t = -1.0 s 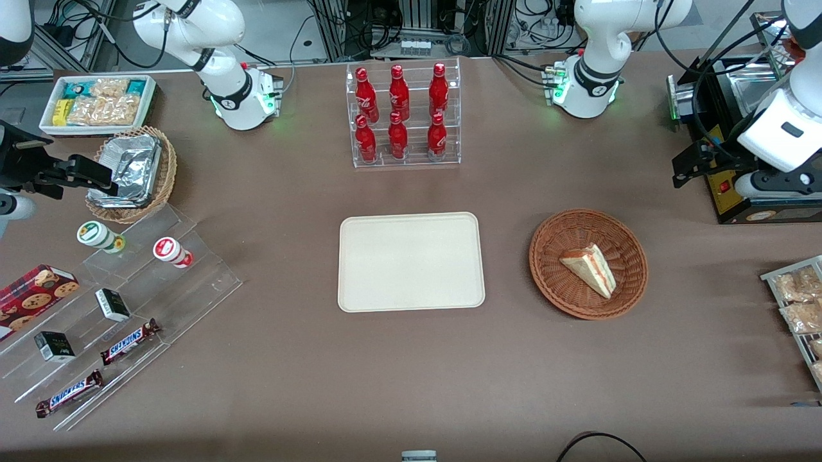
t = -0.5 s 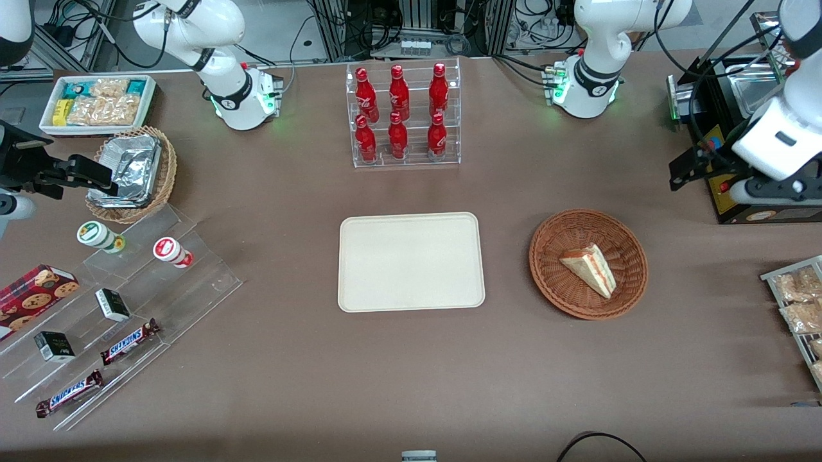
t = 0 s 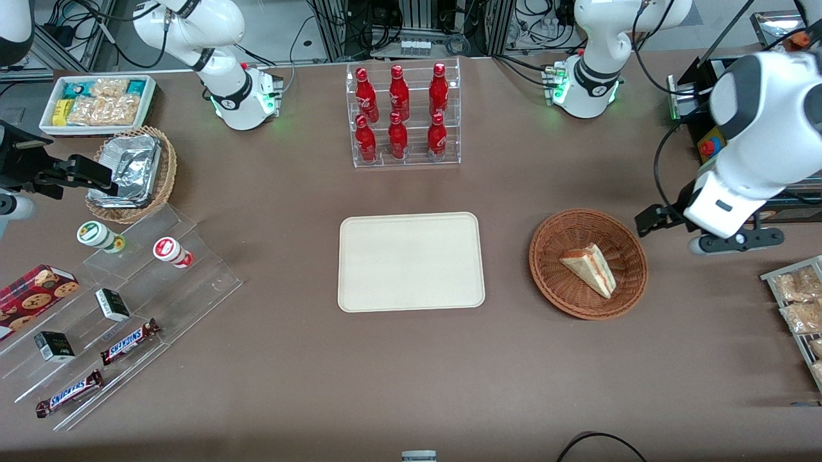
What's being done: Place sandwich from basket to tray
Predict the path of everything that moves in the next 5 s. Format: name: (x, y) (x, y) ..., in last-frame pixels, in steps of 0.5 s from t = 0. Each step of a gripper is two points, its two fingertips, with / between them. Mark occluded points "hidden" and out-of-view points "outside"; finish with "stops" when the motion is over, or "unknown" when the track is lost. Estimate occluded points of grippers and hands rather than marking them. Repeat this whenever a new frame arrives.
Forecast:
triangular sandwich: (590, 269) (590, 269) (590, 269) (590, 269) (590, 269) (590, 271) (586, 260) (496, 259) (430, 262) (408, 264) (411, 263)
gripper: (641, 233)/(686, 228) (614, 250)/(649, 233) (584, 255)/(614, 237) (582, 266)/(609, 246) (577, 271)/(601, 254) (584, 265)/(591, 260) (588, 245)/(594, 242) (482, 233)/(488, 232) (420, 239)/(426, 239) (405, 243)/(411, 243) (408, 246)/(413, 247)

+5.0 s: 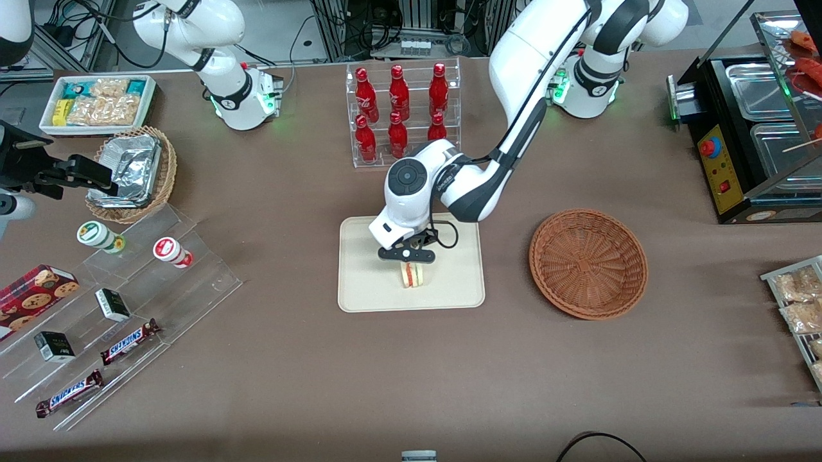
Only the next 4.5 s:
gripper: (408, 246)/(413, 247) (392, 248)/(416, 250) (417, 237)/(457, 234) (509, 238)/(554, 228) (603, 230)/(651, 223) (667, 211)/(718, 205) (684, 199)/(737, 192) (708, 194)/(763, 188) (704, 200)/(758, 194) (702, 203)/(755, 196)

